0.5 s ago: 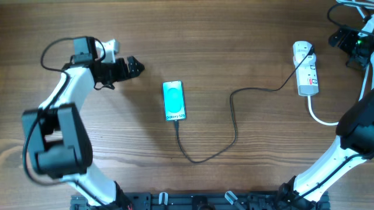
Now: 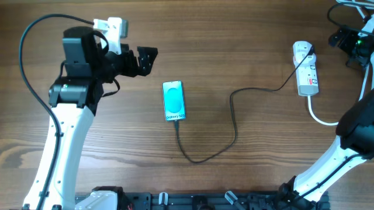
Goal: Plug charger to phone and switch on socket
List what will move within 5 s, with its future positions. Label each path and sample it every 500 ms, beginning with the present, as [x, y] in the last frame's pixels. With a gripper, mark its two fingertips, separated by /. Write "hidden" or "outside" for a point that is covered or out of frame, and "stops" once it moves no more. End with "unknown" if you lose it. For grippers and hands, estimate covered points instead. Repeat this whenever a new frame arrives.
robot's left gripper: [129, 47]/[156, 51] [131, 85]/[157, 92] [120, 118]/[145, 121] [99, 110]/[130, 112] stops
robot's right gripper: [331, 38]/[354, 52] [331, 38]/[354, 52] [331, 38]/[354, 52] [331, 37]/[354, 52] [331, 37]/[354, 52] [331, 37]/[354, 52] [331, 37]/[354, 52] [347, 22]/[373, 36] outside [276, 74]/[305, 79] [269, 86]/[299, 86]

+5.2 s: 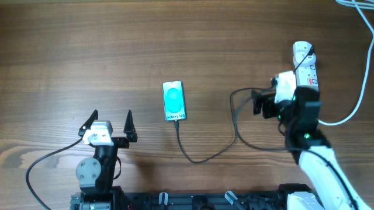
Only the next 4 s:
robot's right gripper: [253, 92]/[281, 86] [253, 109]/[281, 102] [253, 114]/[282, 105] stops

